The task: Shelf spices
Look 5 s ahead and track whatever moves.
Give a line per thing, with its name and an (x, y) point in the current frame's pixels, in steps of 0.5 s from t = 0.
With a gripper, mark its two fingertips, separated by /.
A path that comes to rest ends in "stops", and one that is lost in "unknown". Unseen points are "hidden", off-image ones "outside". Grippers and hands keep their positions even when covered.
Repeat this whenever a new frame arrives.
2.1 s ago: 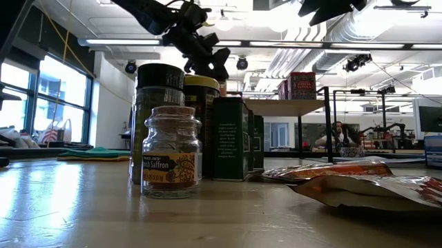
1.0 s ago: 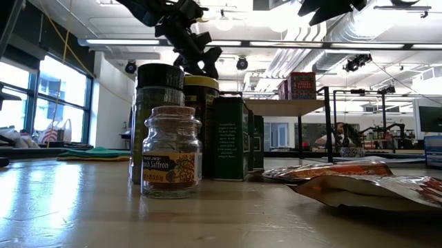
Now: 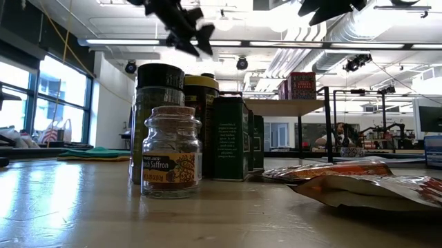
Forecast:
green pepper tin: (251, 143) (251, 143) (251, 143) (251, 143) (251, 130) (251, 98) (251, 65) (258, 65) (261, 87) (263, 92) (267, 94)
robot's left gripper: (201, 54)/(213, 54) (191, 17)/(198, 11) (168, 28)/(175, 25) (158, 29)/(164, 26) (156, 25)/(163, 21) (156, 25)/(163, 21) (156, 21)/(162, 17) stops
robot's right gripper: (299, 17)/(308, 24) outside/(286, 18) (263, 73)/(254, 82) (256, 113)/(245, 117) (253, 124)/(243, 125) (254, 119)/(249, 121) (254, 51)/(251, 53) (260, 55)/(259, 55) (262, 78)/(261, 78) (264, 84)/(264, 85) (267, 86)/(267, 86)

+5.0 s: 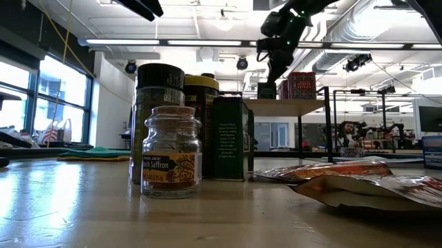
robot's left gripper: (156, 19)/(164, 16) (156, 20)/(163, 16) (156, 20)/(163, 16) (156, 20)/(163, 16) (156, 20)/(163, 16) (156, 20)/(163, 16) (156, 20)/(163, 15) (152, 15)/(158, 11) (148, 10)/(154, 5) stops
robot's right gripper: (267, 86)/(267, 86) (269, 87)/(268, 87) (270, 88)/(269, 87) (270, 88)/(268, 87) (272, 89)/(269, 87) (271, 86)/(267, 84) (273, 62)/(268, 60) (276, 54)/(266, 60) (253, 84)/(243, 89) (249, 116)/(232, 116) (239, 122)/(227, 122)

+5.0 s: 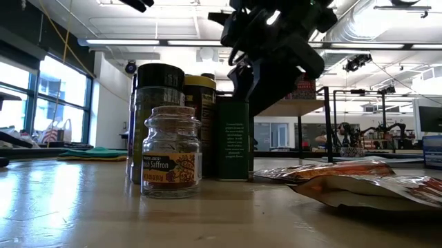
green pepper tin: (238, 142) (249, 120) (256, 80) (260, 53) (266, 78) (268, 85) (269, 87) (270, 91) (270, 92) stops
robot's right gripper: (239, 122)/(227, 122) (240, 121)/(235, 122) (261, 54)/(259, 56) (260, 40)/(259, 42) (266, 72)/(264, 73) (268, 76)/(267, 77) (269, 81)/(268, 82) (271, 84)/(270, 84) (274, 86)/(273, 85) (276, 87)/(274, 85) (274, 80)/(271, 78)

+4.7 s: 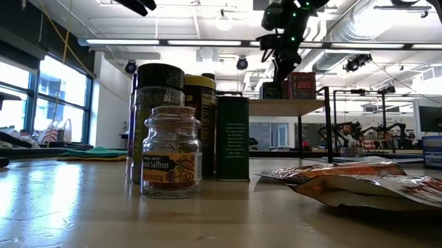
green pepper tin: (233, 139) (233, 139) (233, 139) (233, 139) (234, 139) (253, 140) (265, 141) (265, 141) (265, 141) (265, 141) (266, 137)
orange foil pouch: (333, 173) (333, 173) (333, 173) (333, 173) (333, 173) (353, 173) (366, 174) stops
robot's right gripper: (275, 86)/(273, 84) (271, 62)/(270, 60) (260, 16)/(255, 23) outside/(227, 21) (222, 87)/(222, 88) (246, 103)/(246, 103) (280, 79)/(280, 79) (260, 72)/(258, 79) (286, 77)/(254, 77) (297, 114)/(258, 97) (287, 132)/(249, 114)

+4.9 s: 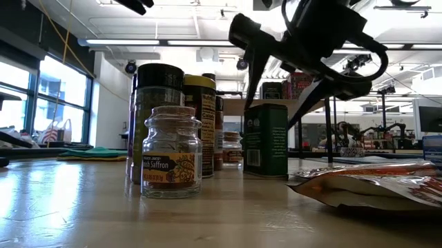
green pepper tin: (265, 141) (270, 123) (274, 106) (267, 71) (265, 70) (271, 84) (273, 87) (275, 89) stops
robot's right gripper: (285, 130)/(248, 111) (296, 134)/(266, 124) (285, 107)/(266, 105) (266, 46)/(258, 51) (265, 63)/(263, 66) (269, 80)/(267, 81) (275, 85)/(273, 85) (277, 86)/(276, 84) (274, 75)/(274, 73) (273, 72)/(272, 72) (271, 83)/(271, 83)

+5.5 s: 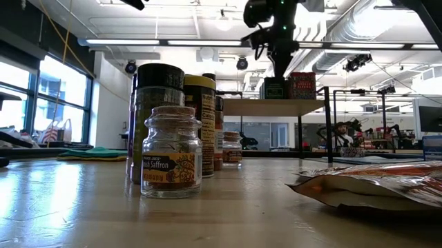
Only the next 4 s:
robot's left gripper: (146, 7)/outside (146, 7)/outside (146, 7)/outside outside outside outside outside outside outside
robot's right gripper: (277, 83)/(277, 83) (278, 79)/(278, 79) (277, 1)/(277, 1) outside outside outside outside outside outside

